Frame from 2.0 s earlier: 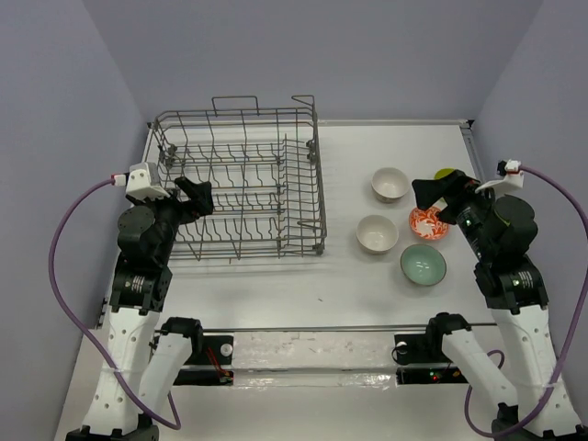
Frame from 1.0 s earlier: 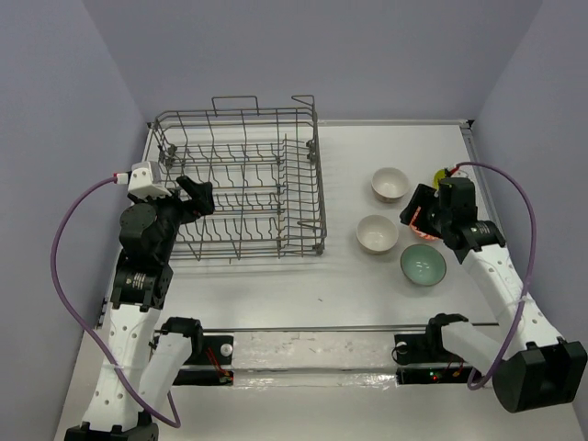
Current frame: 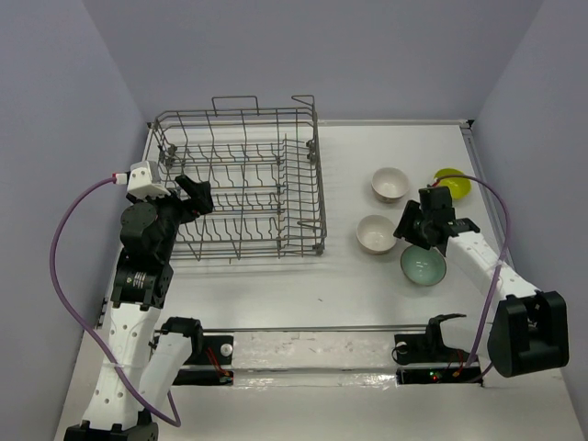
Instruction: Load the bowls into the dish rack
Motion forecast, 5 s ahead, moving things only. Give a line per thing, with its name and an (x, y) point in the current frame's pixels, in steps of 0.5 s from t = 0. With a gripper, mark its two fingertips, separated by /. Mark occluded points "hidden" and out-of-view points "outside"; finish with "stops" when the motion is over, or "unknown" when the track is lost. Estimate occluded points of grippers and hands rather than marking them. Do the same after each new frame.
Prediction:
beige bowl with white interior: (377, 234) (377, 234) (377, 235) (375, 229) (358, 206) (341, 184) (319, 174) (312, 171) (313, 169) (308, 170) (298, 171)
robot's left gripper: (176, 190)/(207, 182) (176, 191)/(207, 182) (176, 192)/(207, 183) (178, 191)/(208, 182) (225, 157)/(259, 153) (262, 175)/(297, 173) (274, 181)/(310, 179) (274, 179)/(299, 176) (291, 172)/(293, 172) (289, 170)/(292, 169) (277, 173)/(279, 173)
robot's right gripper: (394, 233)/(408, 238) (389, 236)/(399, 240) (390, 240)/(393, 241) (395, 242)/(396, 242) (392, 191)/(393, 192) (362, 174)/(364, 174) (334, 171)/(335, 171) (331, 170)/(333, 170) (332, 167)/(333, 167) (329, 165)/(333, 165) (320, 151)/(340, 149)

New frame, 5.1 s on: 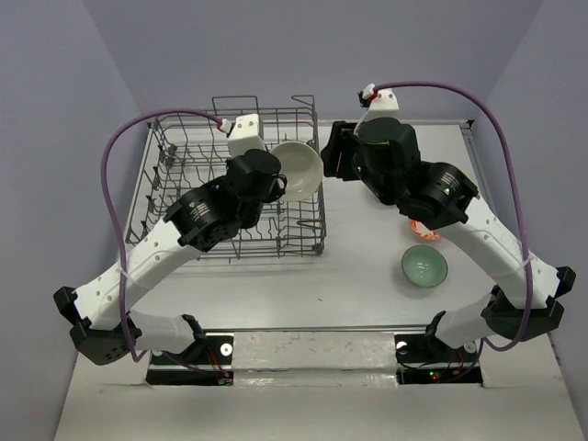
beige bowl with white interior: (296, 171) (209, 110) hidden (168, 120) (167, 131) (166, 141) (169, 147) (172, 150) (174, 152) stops
robot's left gripper: (270, 170)/(272, 170) (178, 114)/(180, 113) (151, 114)/(153, 113) (144, 115)/(146, 115) (148, 132)/(150, 132) (147, 136)/(148, 137) (153, 138)/(154, 139) (160, 142)/(161, 143) (161, 141)/(166, 144) (160, 139)/(171, 146) (161, 138)/(174, 147)
robot's right gripper: (324, 150)/(345, 148) (358, 170)/(381, 169) (360, 194)/(382, 191) (361, 199)/(383, 196) (354, 205)/(377, 201) (351, 205)/(374, 202) stops

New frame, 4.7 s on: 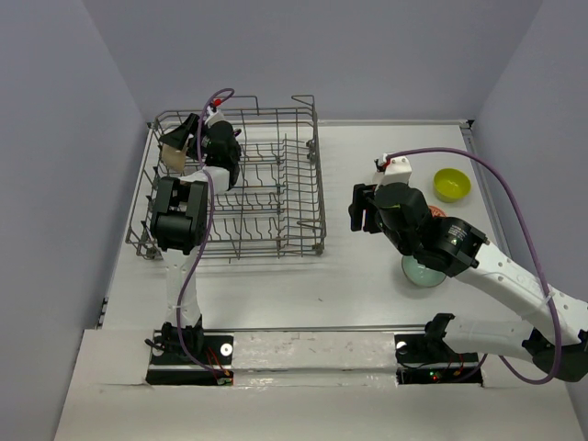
robot's left gripper: (160, 138)/(171, 146) (161, 138)/(175, 147) (161, 139)/(176, 148) (165, 141)/(182, 150) (176, 140)/(194, 149) (191, 120)/(213, 126) (230, 85)/(271, 86) (235, 128)/(274, 129) (230, 155)/(267, 156) stops
robot's right gripper: (350, 207)/(373, 203) (348, 208)/(372, 203) (348, 208)/(371, 204) (348, 210)/(371, 206) (348, 211)/(371, 206) (356, 209)/(382, 206) (384, 187)/(415, 191) (405, 178)/(429, 188) (406, 177)/(426, 187) (399, 177)/(417, 186) (398, 181)/(414, 189)

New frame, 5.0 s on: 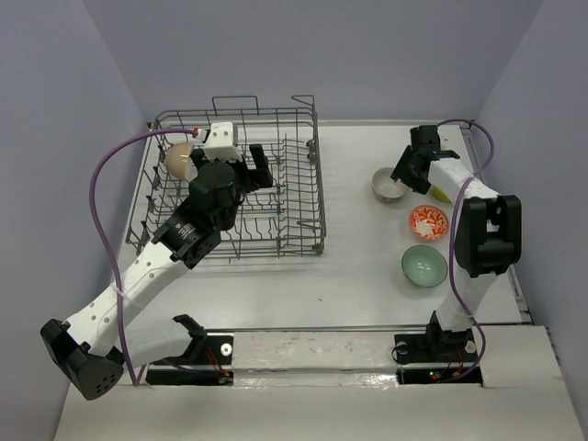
beige bowl with white interior: (390, 185) (390, 185) (390, 185) (388, 185) (384, 164) (345, 153) (283, 180) (280, 178) (277, 176) hidden hidden
robot's left gripper: (229, 159)/(265, 157) (229, 161)/(265, 158) (232, 162)/(267, 159) (234, 162)/(269, 160) (242, 155)/(276, 154) (237, 132)/(274, 129) (240, 154)/(273, 151) (244, 173)/(270, 171) (259, 174)/(263, 173) (255, 176)/(256, 176) (208, 123)/(209, 123)
robot's right gripper: (398, 181)/(414, 189) (396, 184)/(411, 192) (396, 187)/(409, 194) (400, 194)/(402, 195) (405, 181)/(405, 182) (349, 152)/(350, 152) (305, 175)/(306, 174) (306, 166)/(307, 166) (300, 170)/(301, 170) (286, 166)/(305, 163) (319, 166)/(342, 165)

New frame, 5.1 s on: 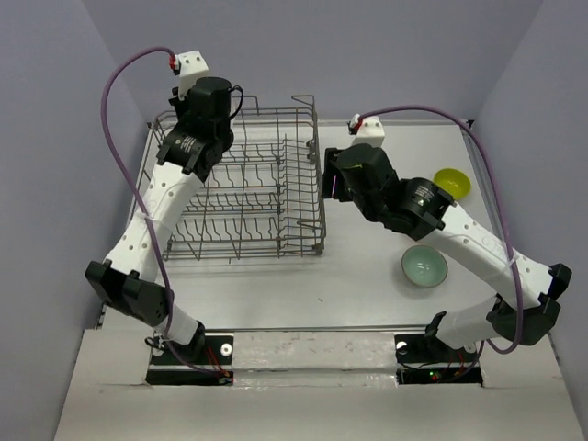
beige bowl with white interior: hidden (209, 121) (212, 132) (215, 144) (215, 147) (217, 150) (220, 151) (223, 156) (223, 157) (225, 161) (225, 162)
robot's left gripper: (185, 114)/(187, 114) (185, 114)/(186, 115) (188, 127)/(188, 127) (200, 138)/(201, 139) (202, 142)/(203, 143) (203, 142)/(204, 142) (205, 142)/(207, 144) (207, 146)/(214, 153) (203, 141)/(216, 152) (216, 142)/(228, 155) (222, 134)/(239, 145)
robot's right gripper: (324, 177)/(347, 176) (342, 194)/(365, 193) (344, 199)/(368, 197) (347, 201)/(370, 199) stops

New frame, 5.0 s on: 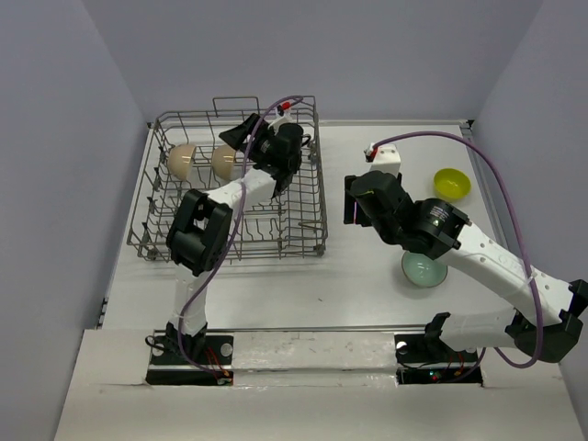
orange patterned bowl: hidden hidden (428, 223) (428, 223) (428, 223) (426, 221) (421, 216) (418, 212) (373, 147) (297, 186) (289, 183)
robot's left gripper: (222, 134)/(239, 145) (222, 111)/(255, 116) (213, 138)/(253, 137) (223, 163)/(259, 164) (223, 165)/(259, 165) (225, 165)/(261, 166) (227, 166)/(263, 166) (231, 167)/(266, 168) (236, 145)/(273, 143) (252, 165)/(285, 165) (248, 183)/(277, 182)
robot's right gripper: (348, 203)/(372, 201) (366, 189)/(393, 191) (420, 204)/(444, 214) (425, 222)/(448, 235) (439, 224)/(457, 239) (433, 226)/(443, 236) (431, 228)/(435, 231) (428, 225)/(428, 225) (388, 156)/(388, 156) (317, 185)/(317, 185) (307, 182)/(307, 182)

